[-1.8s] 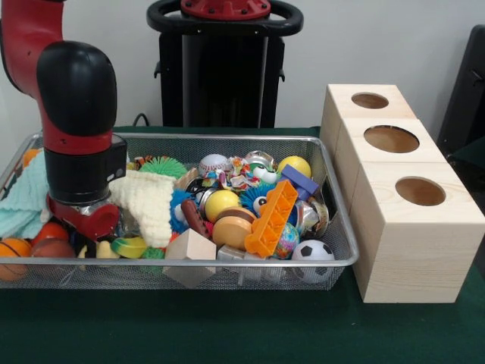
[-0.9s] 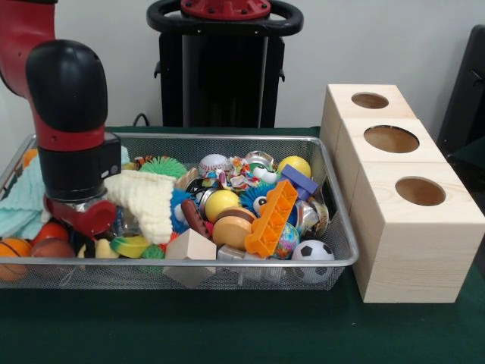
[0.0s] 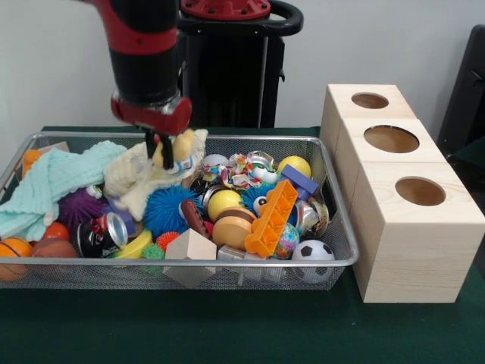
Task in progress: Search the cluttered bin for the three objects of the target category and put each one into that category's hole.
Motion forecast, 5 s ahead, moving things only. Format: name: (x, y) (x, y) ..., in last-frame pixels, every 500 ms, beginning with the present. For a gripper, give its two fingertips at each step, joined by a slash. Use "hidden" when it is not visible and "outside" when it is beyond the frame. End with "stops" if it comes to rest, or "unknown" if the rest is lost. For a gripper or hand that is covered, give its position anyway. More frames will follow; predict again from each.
yellow plush chick: (174, 150) (162, 65) (144, 36) (211, 91) (301, 146) (361, 165) (411, 164) (469, 169) (468, 189) (396, 186) (360, 177)
crushed clear plastic bottle: (165, 170) (187, 183) (192, 186) stops
gripper: (145, 193)/(142, 192) (167, 109)/(164, 108) (122, 48)/(118, 47) (149, 95)/(145, 94) (259, 160)/(255, 158) (319, 178)/(316, 176) (354, 176)/(351, 172) (419, 178)/(415, 174) (461, 206)/(456, 203) (398, 209)/(394, 206) (317, 185)/(314, 182)

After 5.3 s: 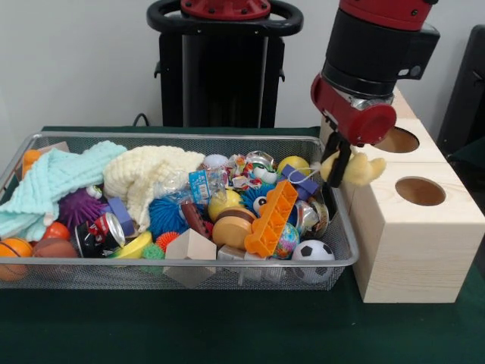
yellow plush chick: (352, 168) (383, 180) (397, 190) (393, 194) (395, 192) (398, 185) (403, 181) (404, 181) (407, 181) (414, 179) (417, 183)
gripper: (324, 178)/(322, 175) (355, 189)/(352, 187) (368, 201)/(366, 199) (366, 205)/(363, 202) (368, 203)/(365, 200) (371, 195)/(368, 193) (377, 192)/(374, 190) (378, 192)/(375, 190) (380, 191)/(377, 189) (389, 190)/(386, 188) (390, 190)/(387, 188)

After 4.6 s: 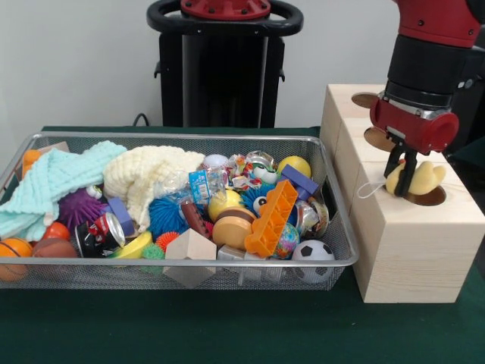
gripper: (389, 190)/(386, 188) (392, 191)/(387, 188) (405, 193)/(383, 180) (421, 161)/(399, 148) (439, 94)/(417, 79) (427, 94)/(406, 80) (389, 126)/(385, 123) (391, 142)/(391, 142) (433, 123)/(433, 123) (453, 120)/(453, 120) (447, 149)/(447, 149)

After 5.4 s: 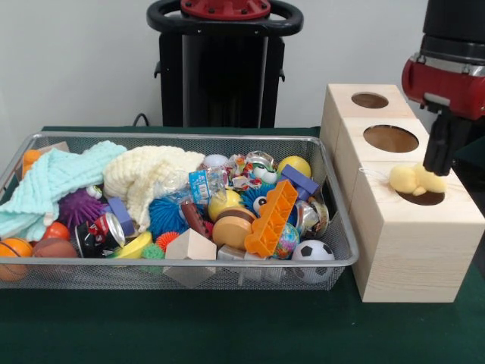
yellow plush chick: (418, 178) (418, 178) (418, 178) (418, 178) (418, 178) (418, 178) (419, 180) (420, 179) (428, 174) stops
gripper: (425, 172)/(425, 172) (389, 181)/(389, 181) (389, 171)/(389, 171) (402, 154)/(402, 154) (403, 156)/(403, 156) (393, 178)/(393, 178) (391, 198)/(391, 198) (394, 199)/(394, 199) (404, 191)/(404, 191) (415, 143)/(415, 143) (416, 111)/(416, 111)

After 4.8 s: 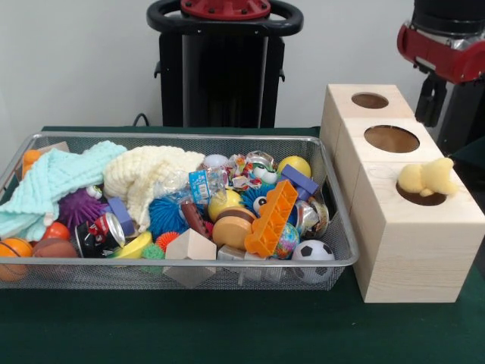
gripper: (418, 124)/(418, 124) (411, 108)/(411, 108) (404, 148)/(404, 148) (401, 188)/(401, 188) (393, 179)/(393, 179) (404, 112)/(404, 112) (415, 105)/(415, 105) (400, 146)/(400, 146) (380, 149)/(380, 149) (396, 147)/(396, 147) (408, 163)/(408, 163)

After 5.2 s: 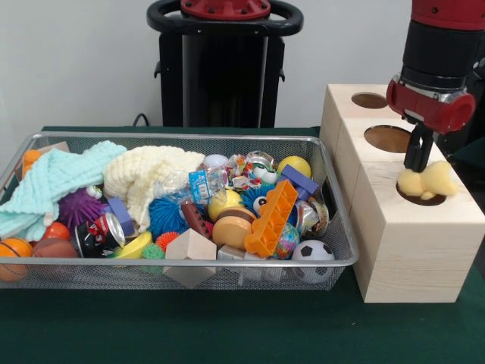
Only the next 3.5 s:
gripper: (408, 169)/(408, 169) (408, 174)/(408, 174) (407, 176)/(407, 176) (407, 145)/(407, 145) (355, 89)/(355, 89) (246, 52)/(246, 52) (116, 50)/(115, 38) (86, 70)/(83, 57)

